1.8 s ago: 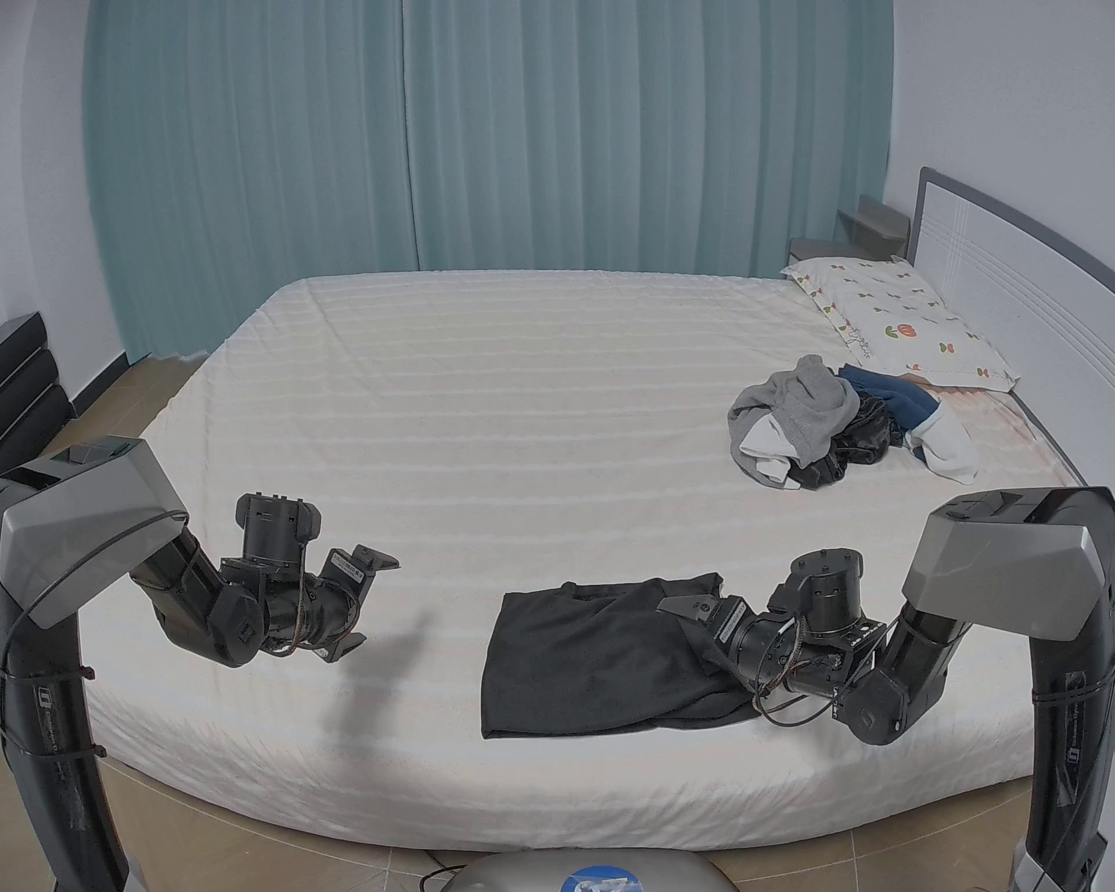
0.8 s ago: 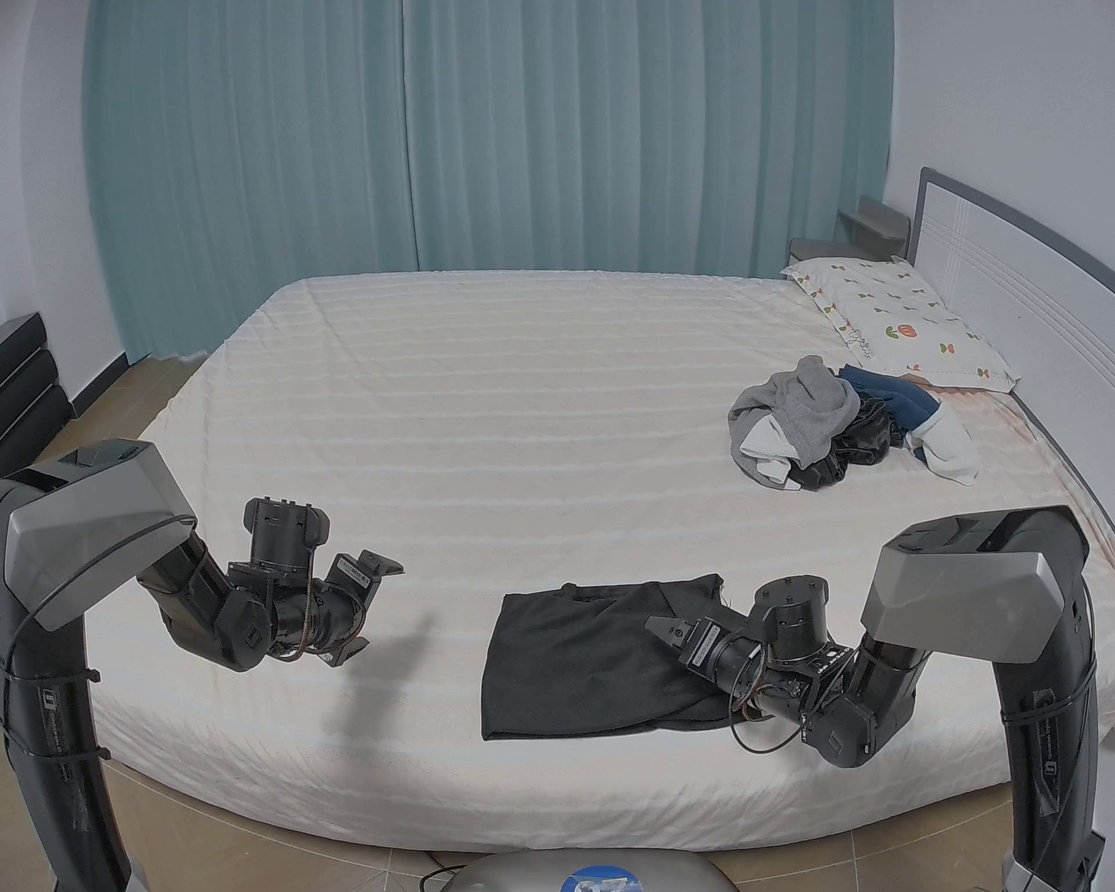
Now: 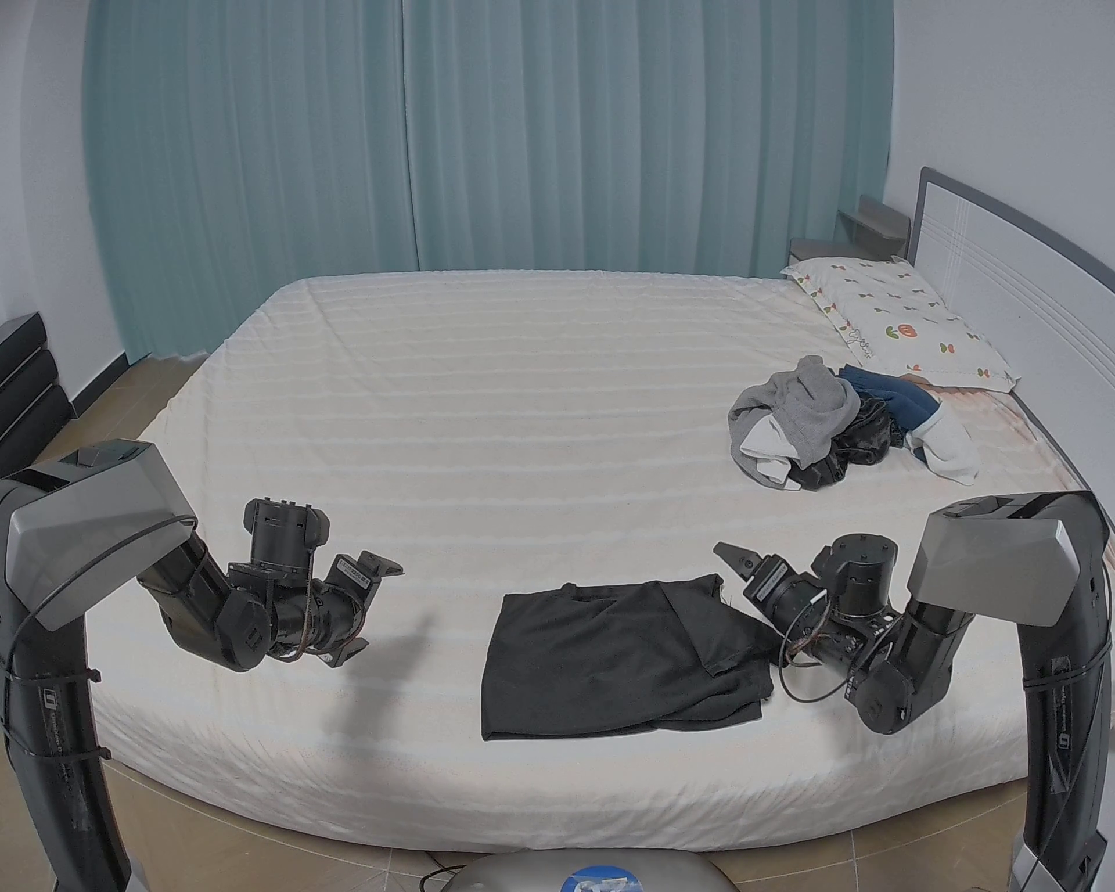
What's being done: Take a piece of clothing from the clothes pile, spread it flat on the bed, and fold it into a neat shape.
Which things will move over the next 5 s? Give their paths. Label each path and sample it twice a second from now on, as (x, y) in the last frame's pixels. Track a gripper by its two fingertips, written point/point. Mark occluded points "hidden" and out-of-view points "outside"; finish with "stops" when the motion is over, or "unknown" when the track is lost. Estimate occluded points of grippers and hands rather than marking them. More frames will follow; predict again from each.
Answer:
robot's right gripper: (723, 539)/(762, 582) (715, 607)/(756, 645) (707, 629)/(752, 660) (696, 629)/(743, 660) (733, 612)/(735, 614) (766, 557)/(767, 560) (774, 562)/(778, 568) (762, 586)/(798, 629) (735, 646)/(777, 674) (769, 679)/(772, 680) (787, 691)/(790, 692)

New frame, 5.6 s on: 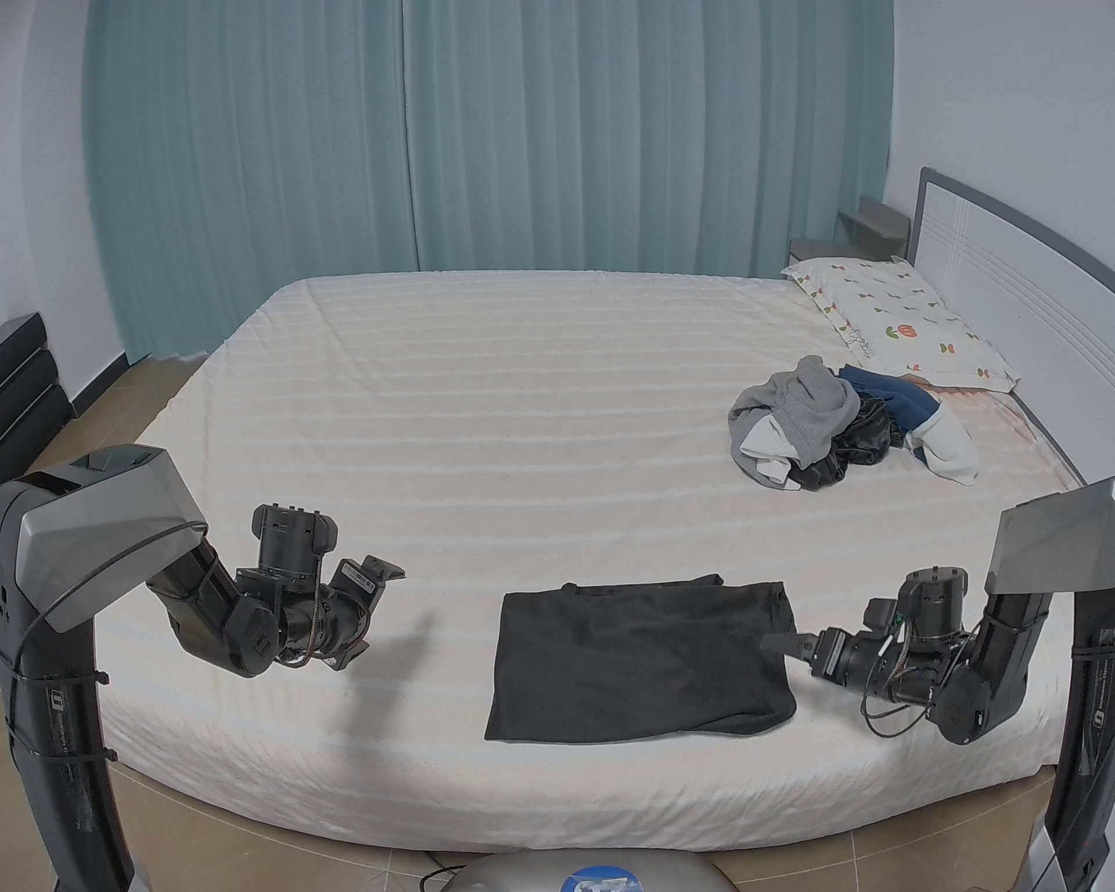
robot's left gripper: (367, 641)/(401, 574) (367, 640)/(401, 573) (367, 640)/(401, 573) (367, 640)/(401, 573) (367, 640)/(401, 573) (367, 640)/(402, 573) (367, 640)/(401, 573) (367, 640)/(401, 573) (367, 640)/(401, 573) (366, 640)/(401, 573) (424, 630)/(473, 570)
robot's right gripper: (767, 633)/(813, 655) (748, 564)/(785, 600) (768, 573)/(770, 576) (782, 562)/(784, 564) (765, 579)/(799, 620) (756, 669)/(799, 683) (779, 699)/(782, 700) (794, 709)/(797, 709) (778, 684)/(822, 686) (769, 570)/(804, 606) (763, 570)/(796, 609)

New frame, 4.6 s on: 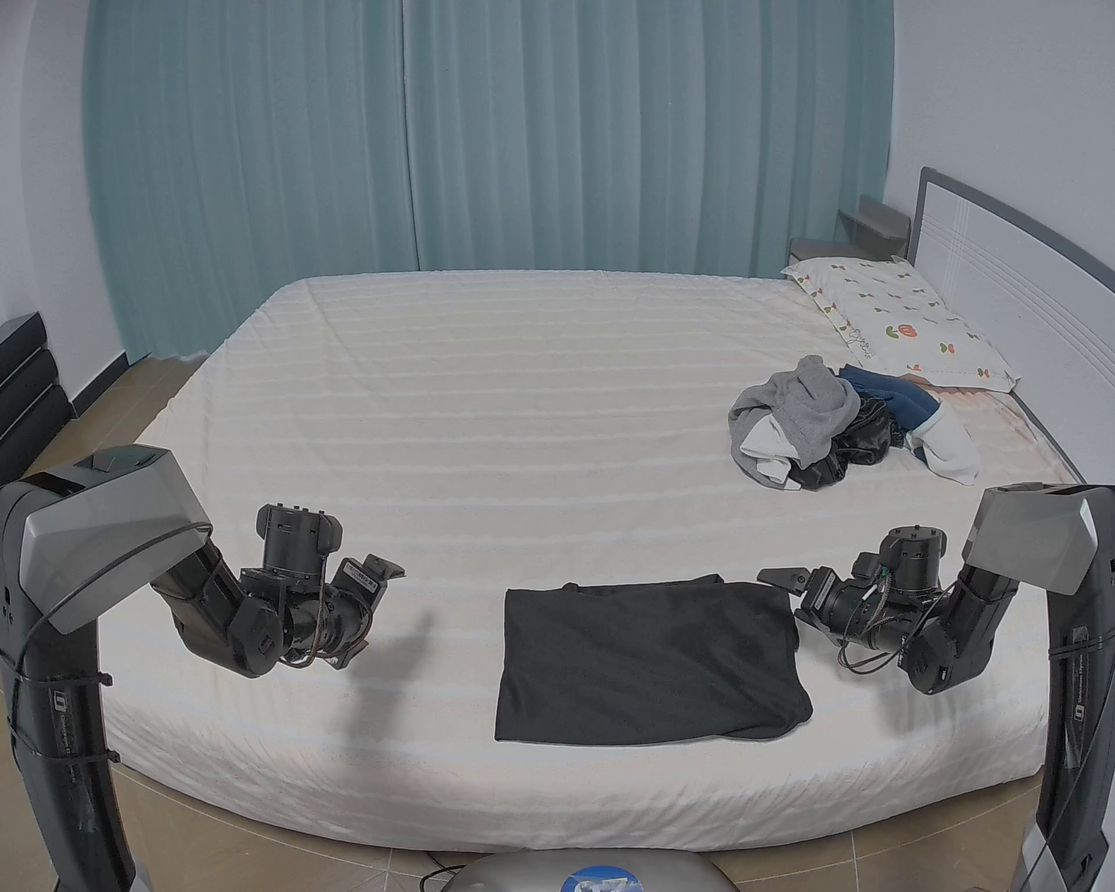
black garment: (650, 664) (650, 664) (650, 664) (629, 669) (609, 675) stops
robot's left gripper: (366, 639)/(401, 572) (432, 630)/(481, 570) (460, 636)/(506, 572) (462, 630)/(515, 574) (436, 614)/(495, 569) (441, 621)/(498, 577) (464, 602)/(468, 598) (457, 606)/(462, 602) (432, 621)/(480, 571) (426, 607)/(469, 552) (422, 606)/(465, 552)
robot's right gripper: (764, 567)/(798, 604) (766, 574)/(800, 614) (770, 588)/(806, 626) (761, 613)/(801, 644) (729, 676)/(775, 689) (719, 695)/(766, 701) (739, 718)/(743, 718) (748, 720)/(754, 720) (727, 632)/(769, 650) (715, 584)/(753, 611) (718, 590)/(730, 598)

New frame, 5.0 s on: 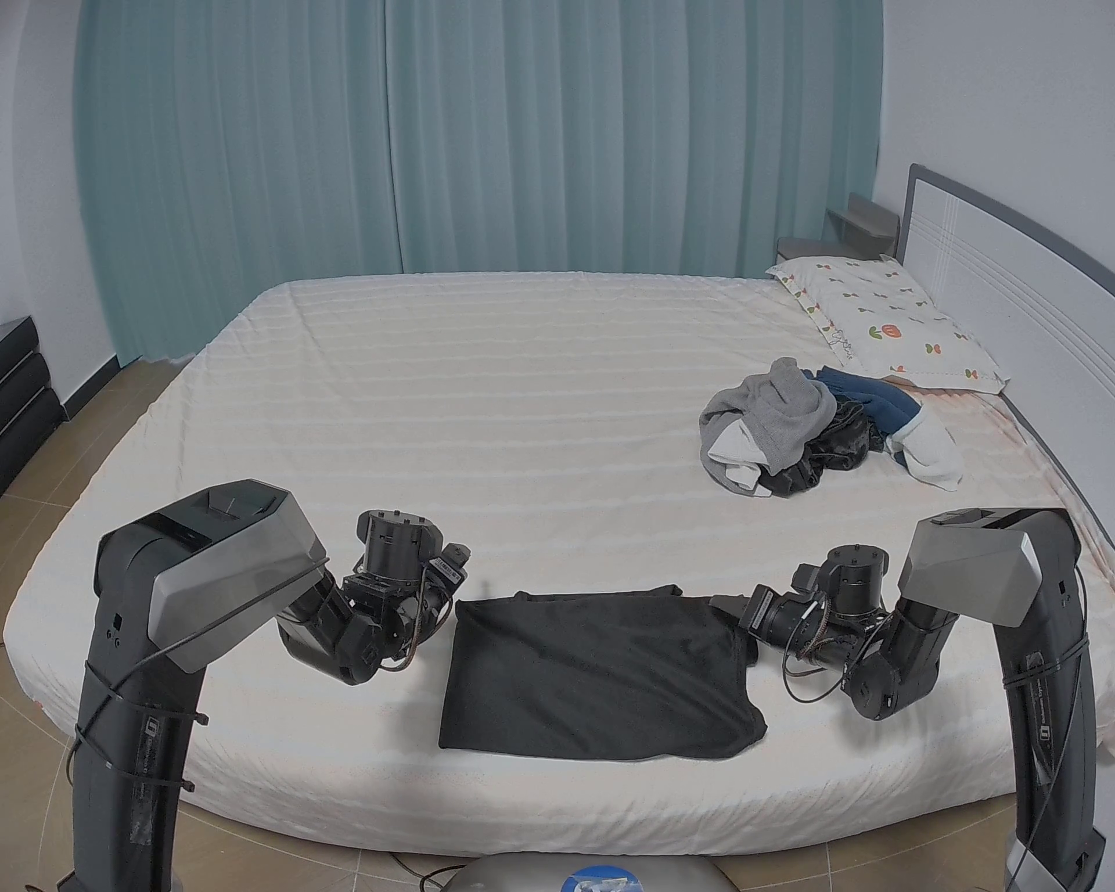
robot's left gripper: (422, 606)/(465, 552) (420, 615)/(464, 561) (415, 618)/(460, 563) (428, 640)/(482, 598) (442, 661)/(504, 633) (475, 648)/(483, 643) (464, 646)/(468, 644) (459, 641)/(462, 638) (452, 635)/(455, 633) stops
robot's right gripper: (718, 590)/(730, 598) (738, 576)/(740, 578) (736, 572)/(750, 584) (735, 573)/(771, 607) (729, 582)/(765, 615) (730, 581)/(766, 614) (735, 580)/(771, 613) stops

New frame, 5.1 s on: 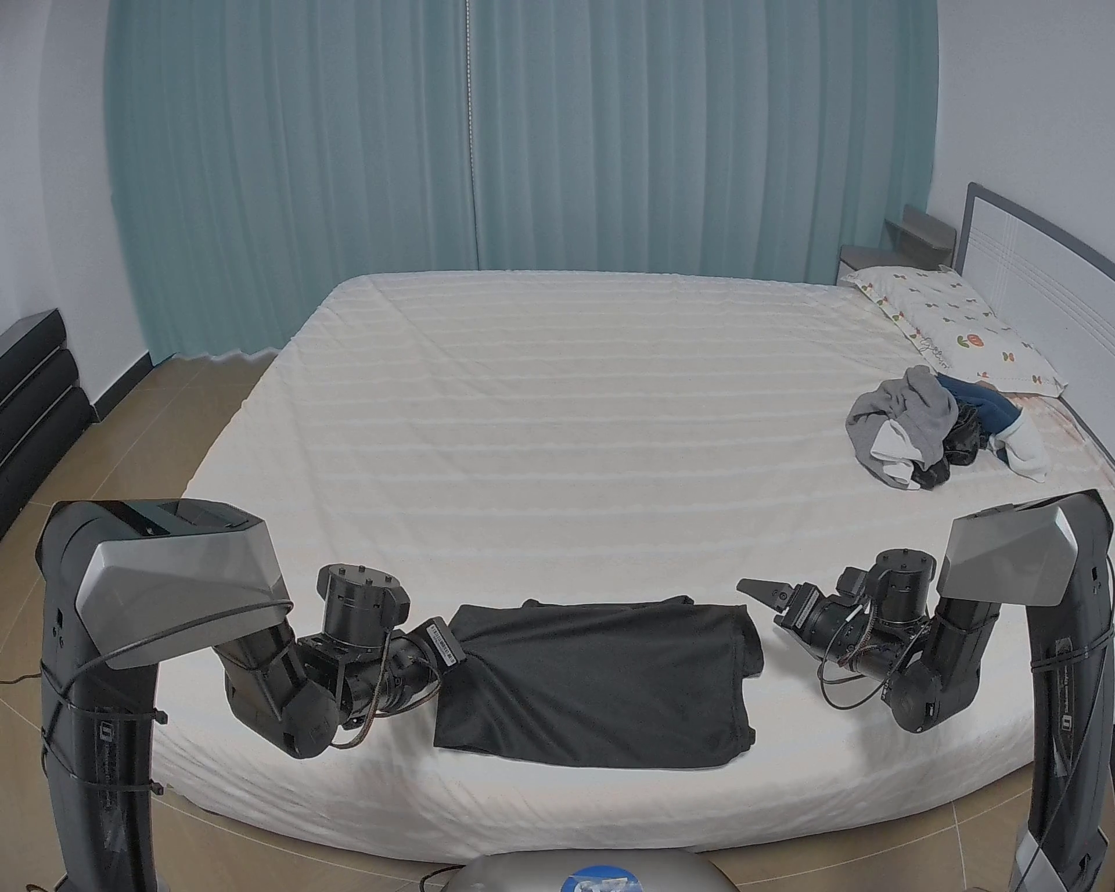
robot's left gripper: (450, 645)/(454, 643) (438, 671)/(475, 649) (385, 629)/(450, 593) (318, 565)/(392, 539) (171, 502)/(253, 478) (42, 518)/(121, 504) outside/(41, 627) outside/(10, 672) (15, 709)/(87, 736) (58, 732)/(139, 781) (40, 731)/(114, 765)
robot's right gripper: (744, 576)/(778, 611) (743, 576)/(778, 610) (755, 552)/(797, 584) (822, 510)/(875, 535) (945, 493)/(1004, 495) (1019, 635)/(1073, 607) (1054, 753)/(1107, 707) (1077, 731)/outside (1037, 761)/(1101, 710) stops

